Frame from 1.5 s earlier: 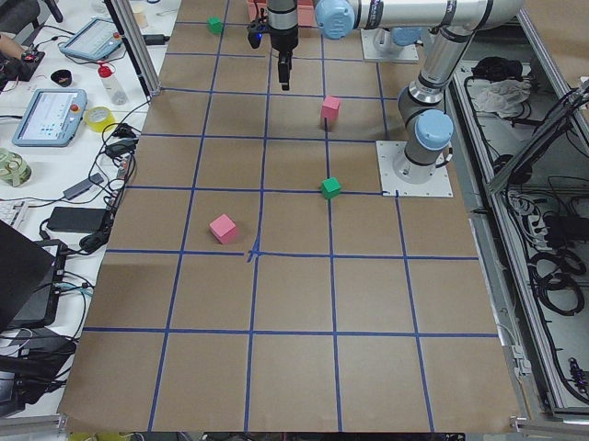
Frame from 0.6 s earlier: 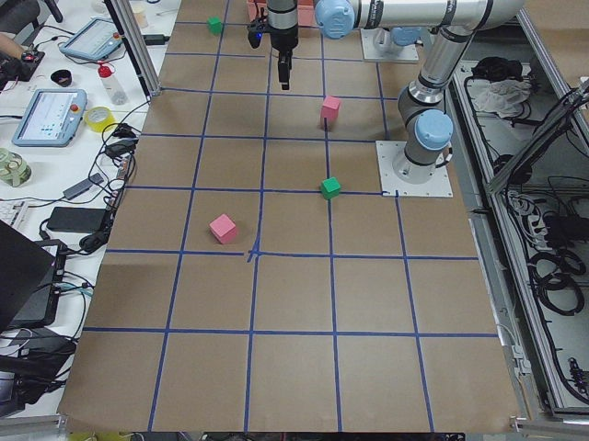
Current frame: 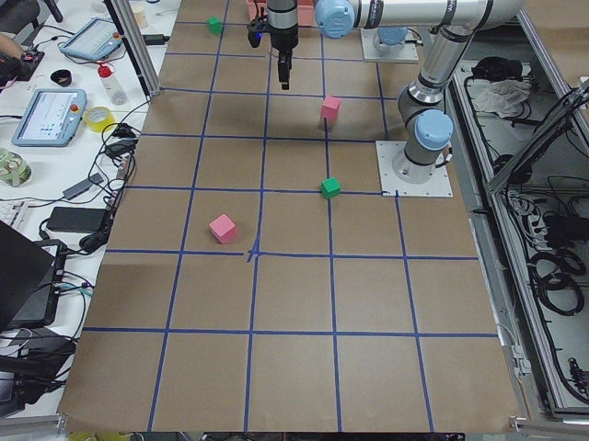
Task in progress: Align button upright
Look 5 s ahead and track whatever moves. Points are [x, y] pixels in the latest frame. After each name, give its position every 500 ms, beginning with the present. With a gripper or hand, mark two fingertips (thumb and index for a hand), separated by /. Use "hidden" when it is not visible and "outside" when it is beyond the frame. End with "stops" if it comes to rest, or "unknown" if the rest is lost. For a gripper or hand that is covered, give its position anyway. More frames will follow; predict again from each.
yellow-capped push button: hidden hidden hidden hidden hidden hidden hidden hidden hidden [268, 80] [275, 93]
left gripper: outside outside outside outside outside outside outside outside outside [267, 83]/[267, 78] [273, 94]/[273, 90]

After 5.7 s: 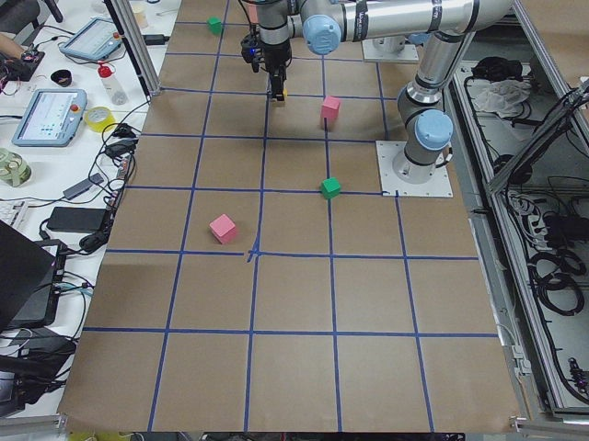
right gripper: [279, 101]/[279, 95] [276, 101]/[276, 95] [272, 101]/[272, 95] [271, 98]/[271, 92] [272, 94]/[273, 88] [274, 92]/[275, 86] [278, 98]/[279, 91] [278, 98]/[280, 92] [279, 98]/[280, 92] [278, 94]/[279, 88] [276, 85]/[277, 81]
person's hand: outside outside outside outside outside outside outside outside outside [477, 120]/[480, 125] [519, 120]/[525, 126]

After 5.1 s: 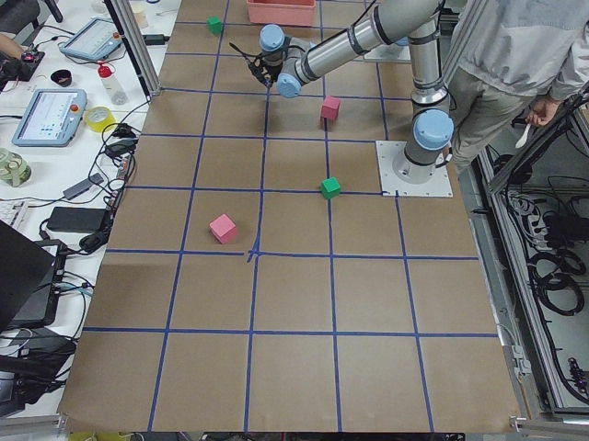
yellow-capped push button: hidden hidden [280, 74] [286, 78] [286, 81] [287, 84] hidden hidden hidden [284, 89] [284, 89]
right gripper: [275, 84]/[276, 79] [275, 78]/[279, 77] [276, 75]/[284, 76] [281, 79]/[289, 80] [282, 82]/[291, 83] [282, 86]/[291, 86] [272, 89]/[281, 89] [262, 93]/[271, 91] [255, 102]/[260, 98] [254, 109]/[255, 102] [271, 92]/[271, 85]
person's hand: [528, 120]/[534, 126] [503, 94]/[508, 99] [483, 74]/[486, 79] [473, 67]/[477, 72] [475, 67]/[478, 72] [476, 66]/[480, 71] [477, 67]/[481, 72] [478, 68]/[482, 72] [488, 66]/[493, 70] [502, 62]/[507, 67] outside

